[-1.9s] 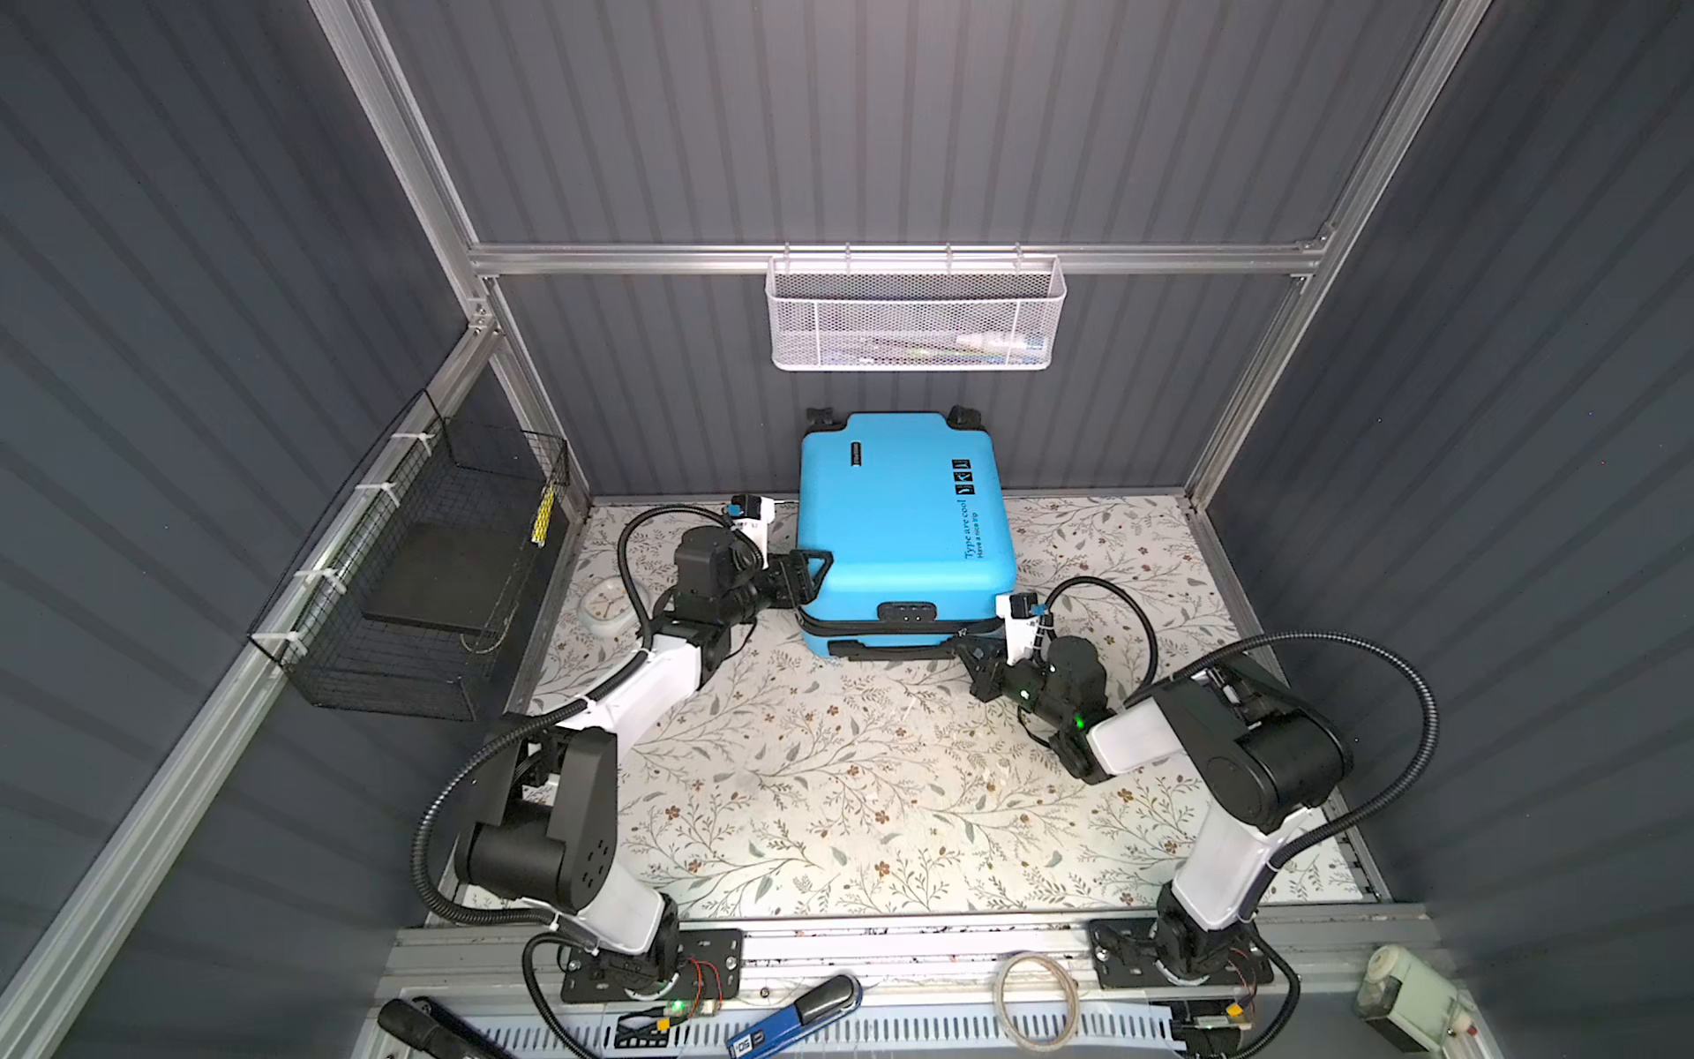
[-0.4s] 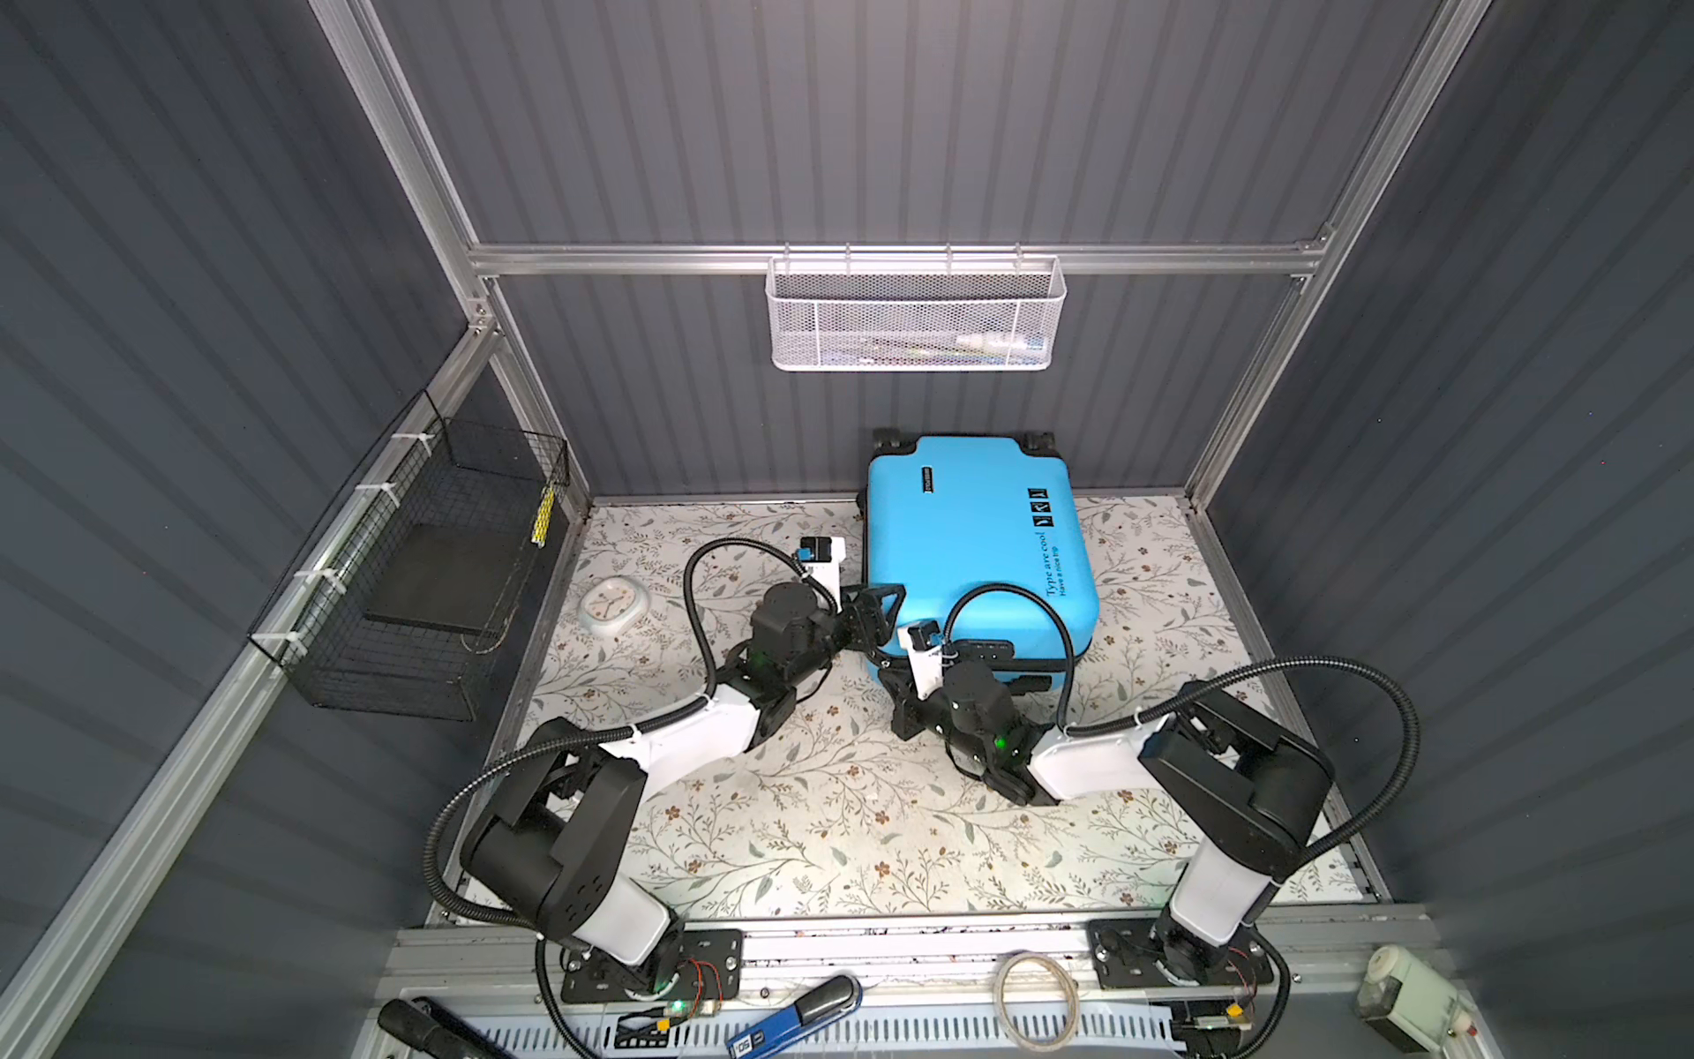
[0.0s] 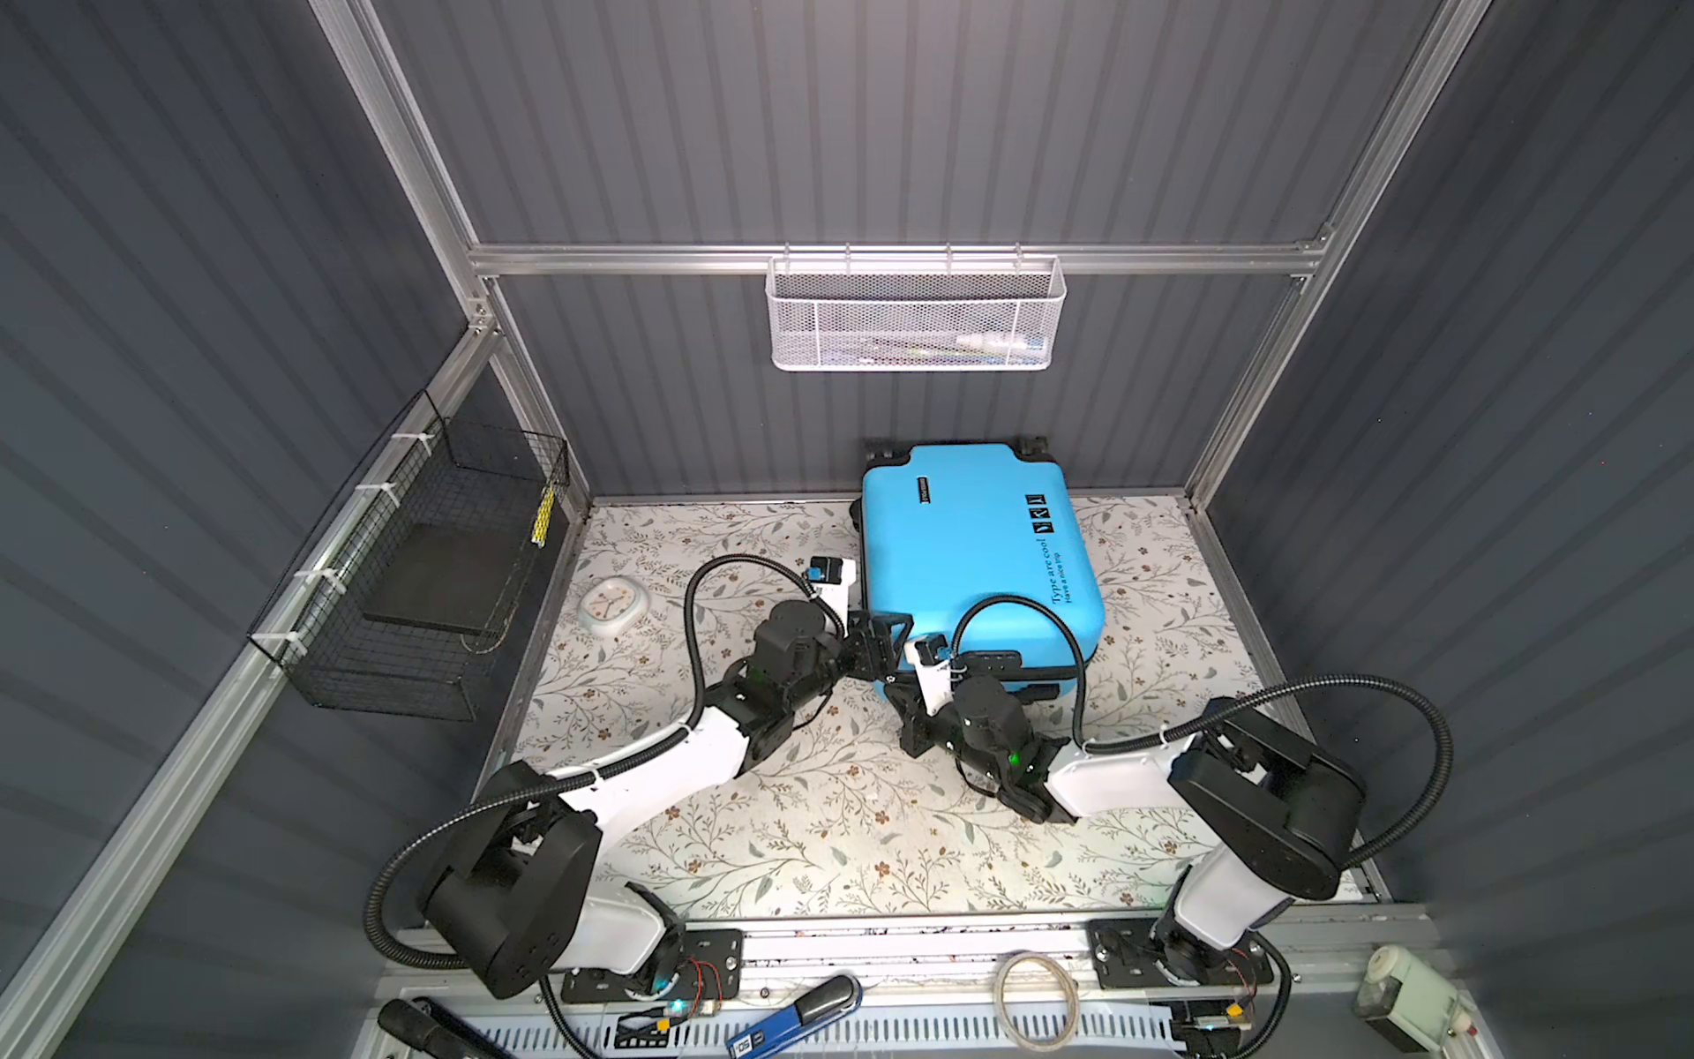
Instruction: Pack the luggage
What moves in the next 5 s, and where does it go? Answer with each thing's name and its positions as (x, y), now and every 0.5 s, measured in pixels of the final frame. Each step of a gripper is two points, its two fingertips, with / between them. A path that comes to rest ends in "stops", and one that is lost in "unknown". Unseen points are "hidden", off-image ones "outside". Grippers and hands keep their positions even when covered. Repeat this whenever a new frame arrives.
robot's left gripper: (868, 615)/(909, 620) (876, 612)/(911, 619) (875, 609)/(910, 614) (822, 663)/(863, 668) (831, 681)/(871, 692) (843, 677)/(883, 690) (848, 667)/(887, 677) (789, 676)/(830, 679) (843, 678)/(879, 688) (854, 668)/(890, 678) (832, 669)/(866, 675)

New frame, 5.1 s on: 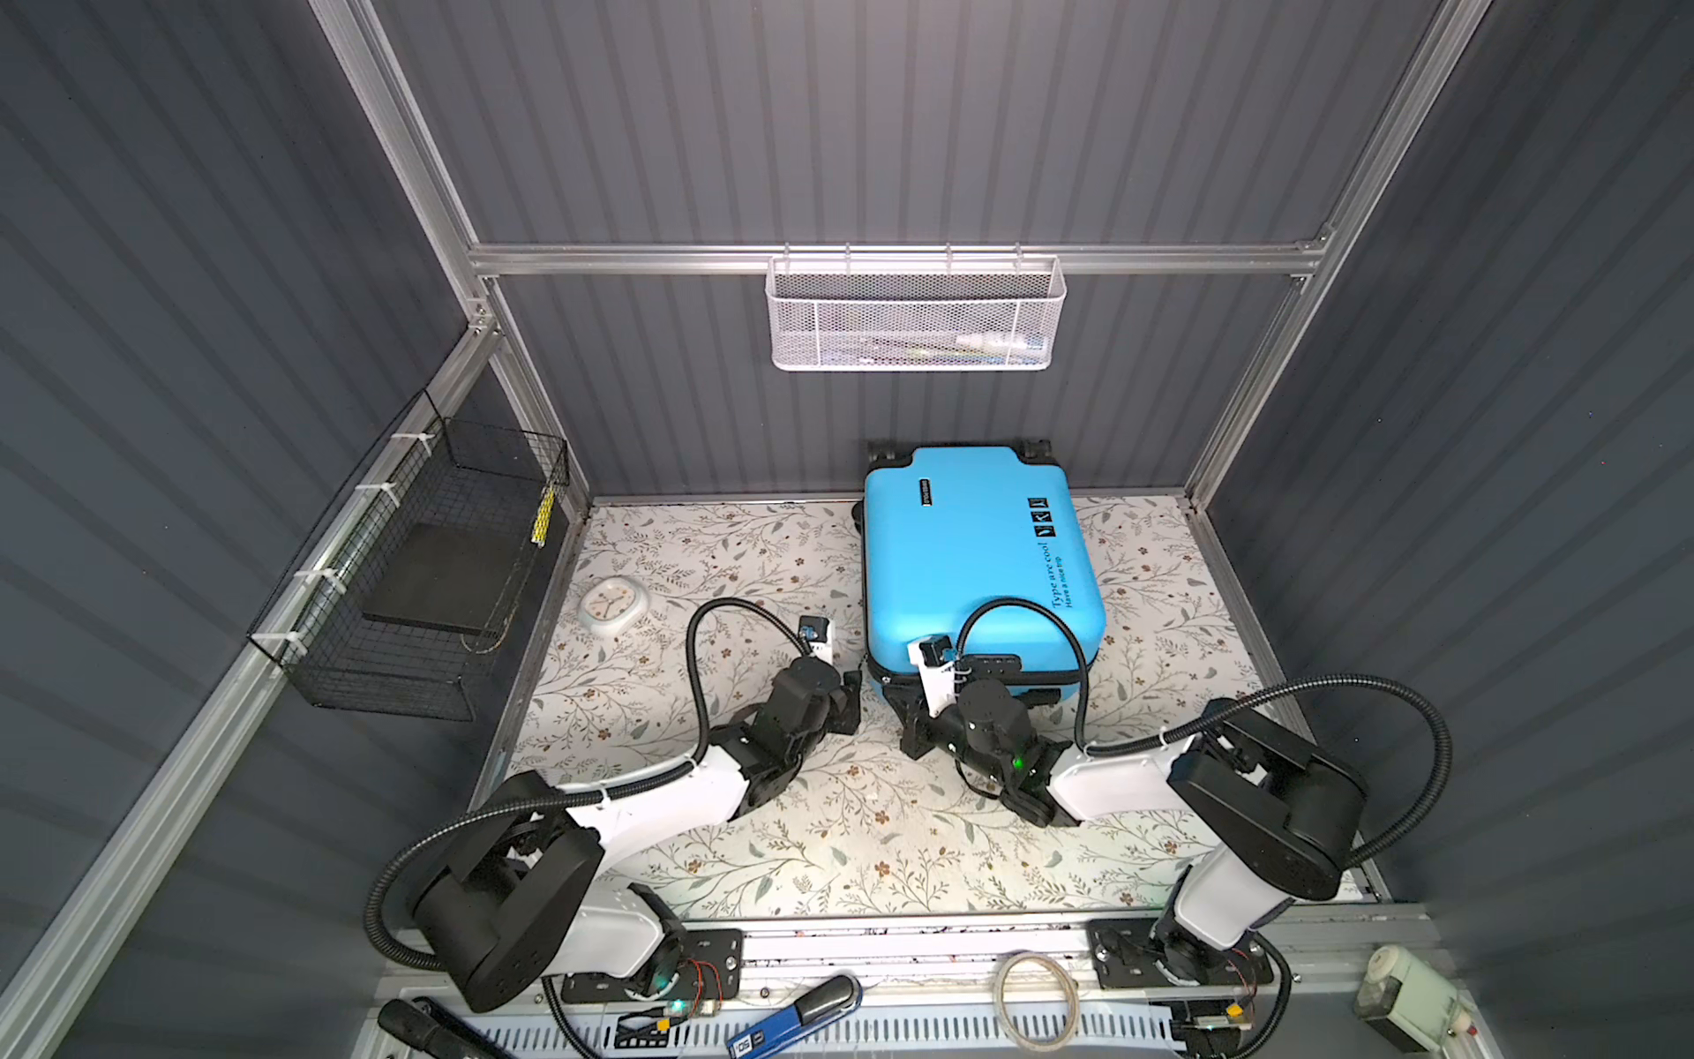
robot's left gripper: (820, 670)/(855, 674) (784, 674)/(825, 678) (818, 689)/(855, 707) (807, 647)/(843, 666) (852, 562)/(891, 575) (871, 581)/(905, 592) (876, 581)/(911, 591) (887, 579)/(922, 590) (905, 589)/(938, 602) (882, 595)/(922, 604) (907, 605)/(955, 622)
robot's right gripper: (883, 688)/(883, 688) (880, 689)/(880, 689) (880, 689)/(880, 689) (880, 689)/(881, 689) (881, 689)/(881, 689) (880, 693)/(880, 693) (867, 685)/(868, 685) (857, 672)/(858, 672) (872, 697)/(901, 687) (1015, 667)/(1052, 666) (1109, 641)/(1154, 656)

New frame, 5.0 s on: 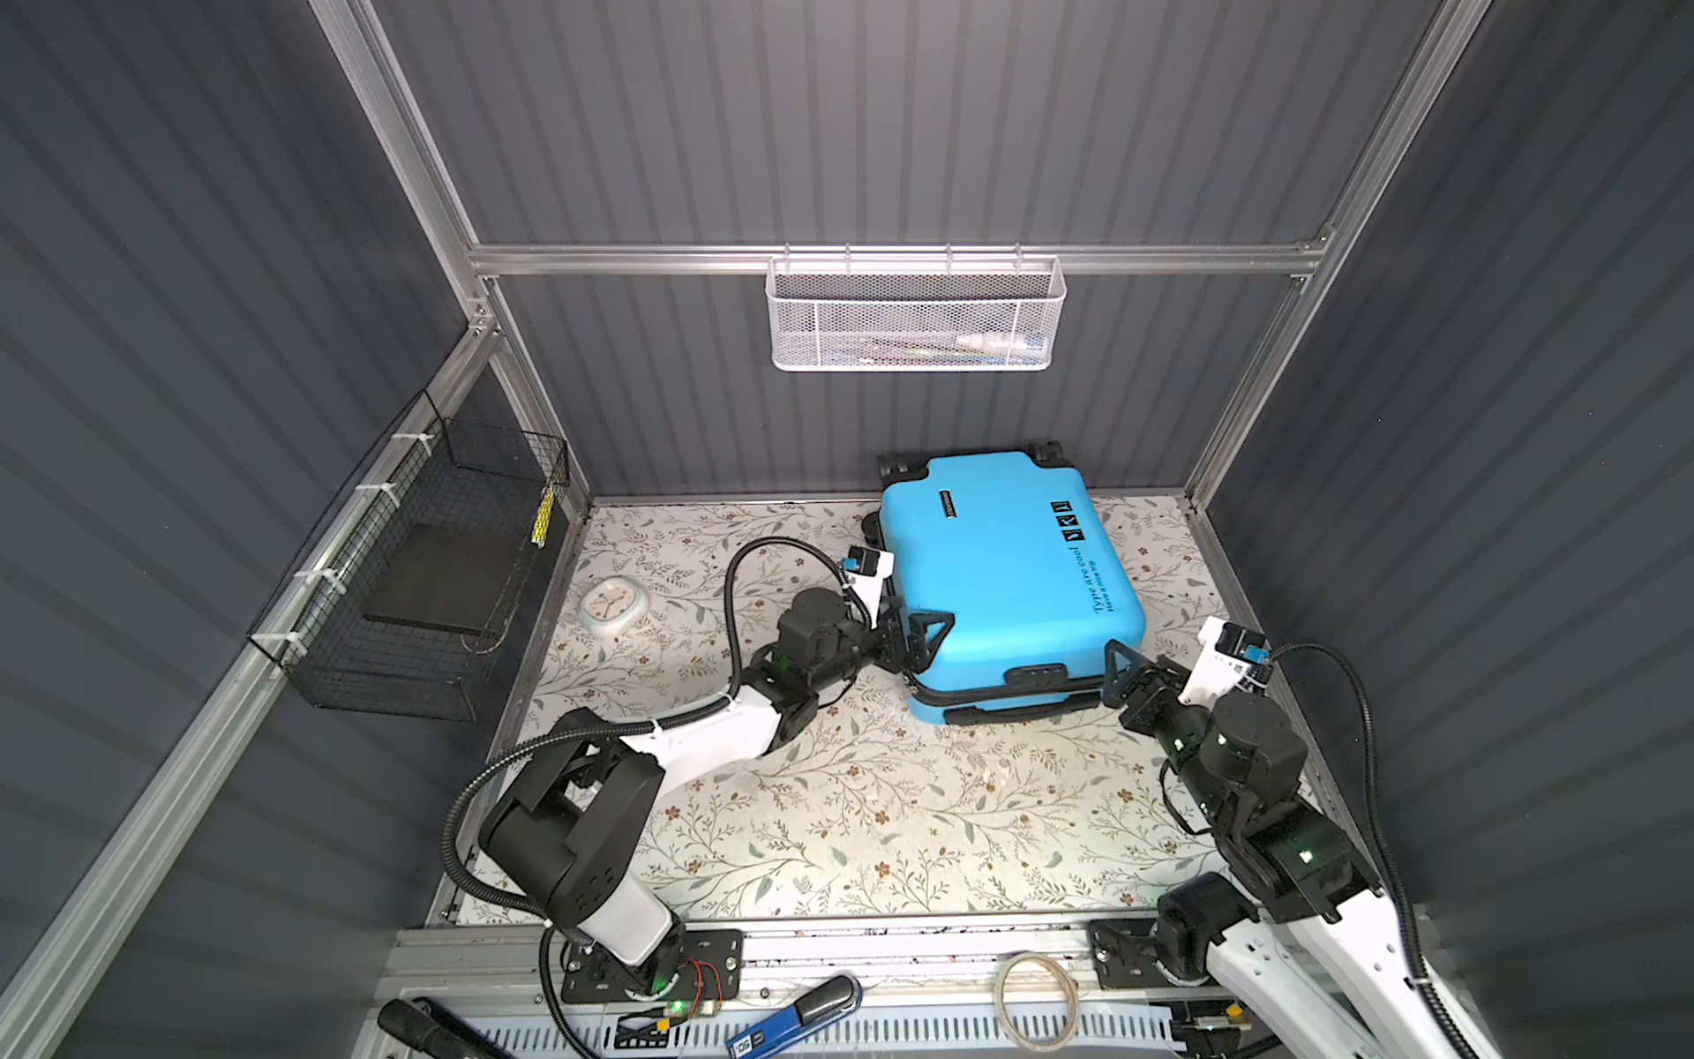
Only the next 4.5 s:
blue hard-shell suitcase: (1006, 582) (1037, 589) (1041, 589) (1038, 587) (1035, 585) (1030, 581) (1030, 580) (1017, 571) stops
robot's left gripper: (907, 605)/(955, 622) (957, 658)/(1009, 685) (861, 612)/(922, 626) (822, 591)/(888, 603) (805, 608)/(872, 618) (780, 605)/(850, 613) (654, 621)/(726, 613) (628, 657)/(696, 646) (650, 658)/(715, 651) (667, 642)/(728, 641)
robot's right gripper: (1109, 641)/(1154, 656) (1107, 638)/(1151, 655) (1153, 639)/(1191, 674) (1168, 620)/(1183, 663) (1181, 565)/(1186, 610) (1212, 551)/(1221, 602) (1204, 628)/(1256, 675) (1129, 641)/(1195, 658) (1113, 634)/(1179, 644) (1118, 629)/(1183, 641)

